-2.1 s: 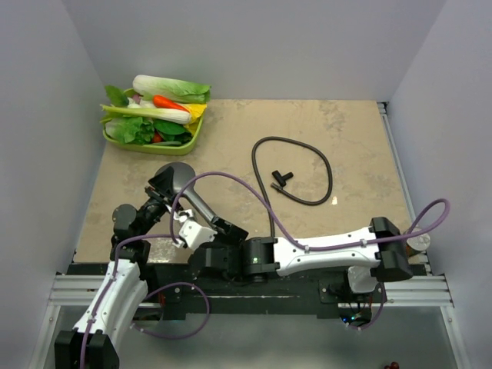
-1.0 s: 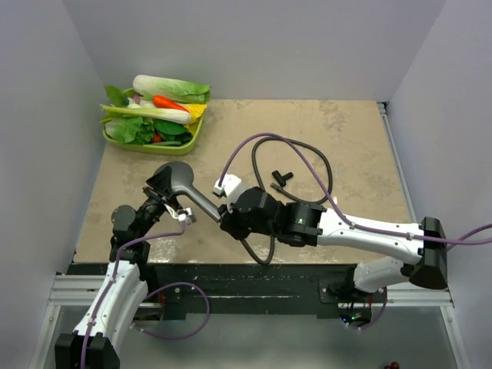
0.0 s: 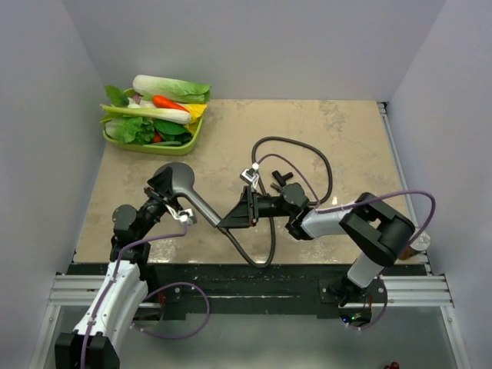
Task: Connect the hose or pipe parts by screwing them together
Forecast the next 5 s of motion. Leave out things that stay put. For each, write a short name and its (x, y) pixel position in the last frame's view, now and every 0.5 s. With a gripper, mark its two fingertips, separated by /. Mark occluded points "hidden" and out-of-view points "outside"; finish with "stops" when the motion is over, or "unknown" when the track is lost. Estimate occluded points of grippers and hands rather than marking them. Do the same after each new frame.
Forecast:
grey shower head: (187, 189) (187, 189) (187, 189) (187, 188) (186, 188) (184, 187) (185, 182) (191, 177) (200, 176) (208, 174) (211, 174)
robot's left gripper: (170, 168)/(173, 173) (171, 168)/(174, 173) (171, 168)/(174, 173) (171, 168)/(174, 173) (170, 167)/(173, 172) (168, 167)/(172, 172) (169, 166)/(172, 172) (163, 160)/(167, 167) (145, 147)/(157, 168) (144, 124)/(166, 148) (151, 137)/(173, 160)
robot's right gripper: (219, 223)/(218, 226) (212, 206)/(226, 190) (223, 243)/(235, 223) (222, 231)/(231, 216) (220, 226)/(224, 221) (218, 225)/(222, 220) (209, 221)/(225, 211) (256, 173)/(282, 174) (267, 182)/(293, 183) (281, 190)/(305, 189) (284, 194)/(306, 191)

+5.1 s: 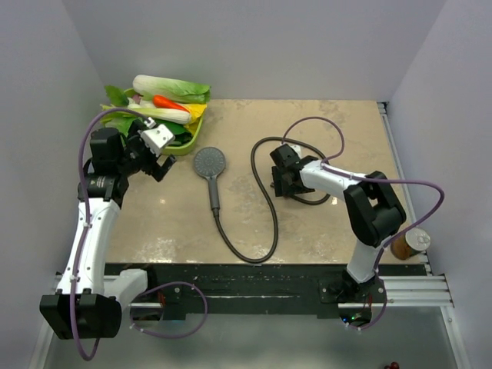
dark flexible hose: (272, 199) (269, 200) (262, 203) (259, 204) (258, 206) (262, 214) stops
black T-shaped connector: hidden hidden hidden hidden hidden (284, 176) (284, 176) (284, 175) (283, 177) (275, 181) (242, 178)
robot's left gripper: (152, 138)/(173, 160) (157, 141)/(178, 161) (168, 146)/(187, 166) (175, 151)/(192, 173) (194, 166)/(208, 188) (189, 166)/(204, 188) (187, 167)/(203, 188) (187, 170)/(203, 191) (187, 170)/(203, 191) (187, 169)/(202, 191) (196, 177)/(209, 199)
robot's right gripper: (284, 193)/(306, 190) (284, 192)/(287, 192) (255, 179)/(255, 180) (251, 195)/(252, 196) (216, 176)/(216, 176) (236, 181)/(253, 189) (263, 154)/(278, 157) (274, 166)/(288, 167) (278, 169)/(289, 169) (273, 171)/(277, 171) (243, 170)/(245, 173)

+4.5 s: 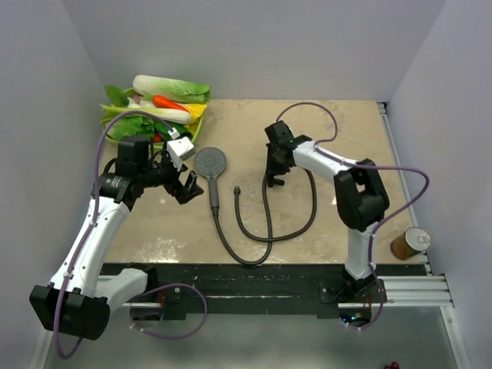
black T-shaped connector: (274, 181) (240, 178) (213, 178) (201, 181) (198, 182) (188, 179) (187, 180) (187, 182) (186, 183) (184, 184) (190, 190)
robot's left gripper: (187, 169)/(203, 190) (197, 178)/(209, 200) (195, 173)/(208, 199) (193, 171)/(205, 193) (198, 182)/(201, 189) (181, 177)/(183, 184) (179, 178)/(181, 184) (183, 182)/(185, 188) (184, 183)/(186, 190) (182, 185)/(184, 192) (181, 184)/(184, 194)
robot's right gripper: (269, 173)/(272, 173) (240, 170)/(242, 173) (208, 165)/(207, 169) (199, 172)/(198, 176) (201, 171)/(200, 175) (205, 175)/(209, 182) (191, 185)/(199, 189) (192, 182)/(200, 186) (186, 182)/(196, 185) (180, 183)/(189, 185) (184, 186)/(189, 187)

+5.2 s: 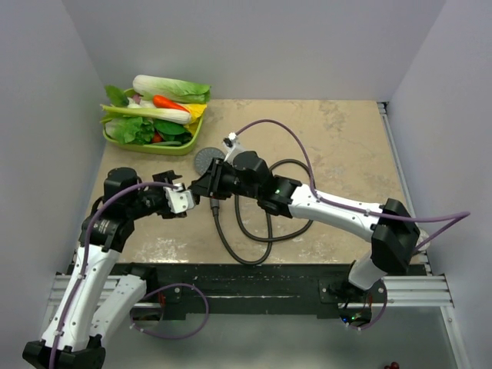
black T-shaped connector: (194, 194) (210, 201) (207, 200) (203, 200) (199, 199) (199, 196) (212, 195) (259, 197) (288, 201) (269, 213) (251, 224)
robot's left gripper: (181, 176)/(188, 199) (190, 186)/(194, 213) (193, 187)/(197, 214) (194, 191)/(197, 206) (194, 197)/(195, 204) (193, 196)/(194, 203) (191, 177)/(201, 201) (228, 191)/(239, 204) (229, 198)/(240, 207) (234, 195)/(242, 201) (237, 195)/(242, 198)
robot's right gripper: (191, 188)/(196, 189) (210, 193)/(215, 193) (204, 190)/(206, 191) (196, 196)/(199, 197) (194, 194)/(199, 196) (195, 198)/(198, 198) (222, 182)/(227, 182) (296, 175)/(302, 177) (283, 203)/(289, 204) (260, 218)/(266, 218) (247, 224)/(253, 224)

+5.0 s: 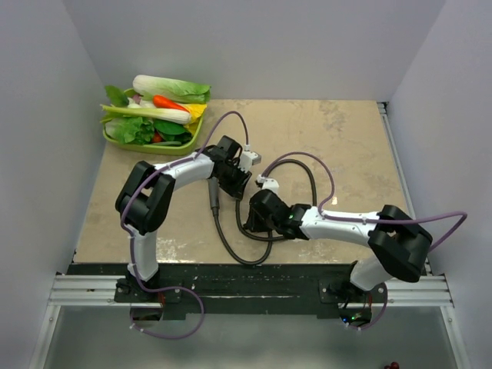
black T-shaped connector: (251, 224) (248, 230) (246, 236) (257, 224) (265, 204) (257, 202) (251, 205) (247, 207) (244, 209) (243, 211) (242, 213)
robot's left gripper: (237, 195)/(242, 199) (241, 193)/(246, 197) (246, 194)/(247, 195) (234, 183)/(235, 184) (227, 200)/(226, 202) (229, 206)/(229, 208) (232, 207)/(232, 208) (233, 209)/(232, 211) (232, 213)/(232, 214) (230, 215)/(230, 220) (230, 216)/(230, 221)
robot's right gripper: (248, 223)/(255, 222) (239, 233)/(245, 232) (241, 235)/(247, 235) (263, 211)/(269, 210) (267, 207)/(273, 204) (256, 204)/(261, 200) (251, 207)/(257, 202) (247, 209)/(253, 204) (244, 211)/(249, 206) (241, 215)/(246, 211) (241, 216)/(246, 211)

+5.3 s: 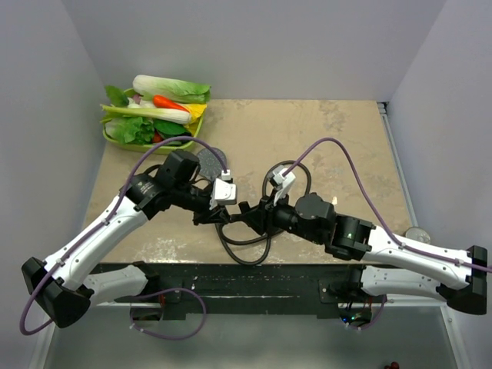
dark flexible hose: (261, 217) (261, 217) (261, 217) (262, 217) (263, 221) (264, 227) (264, 227) (264, 227) (264, 228) (264, 228) (266, 222)
black T-shaped connector: (241, 214) (239, 218) (238, 220) (237, 227) (247, 232) (264, 236) (288, 231) (291, 231) (294, 231) stops
robot's left gripper: (229, 217)/(229, 221) (227, 220)/(227, 225) (224, 221)/(224, 225) (221, 222)/(221, 226) (236, 214)/(236, 214) (226, 228)/(220, 242) (220, 259)/(196, 268) (227, 274)/(203, 275) (246, 276)/(226, 274) (255, 273)/(239, 271) (280, 235)/(268, 238)
robot's right gripper: (240, 217)/(245, 213) (238, 220)/(243, 216) (235, 221)/(240, 217) (235, 223)/(240, 221) (242, 236)/(247, 237) (263, 235)/(268, 235) (288, 230)/(293, 231) (292, 230)/(297, 230) (294, 230)/(300, 231) stops

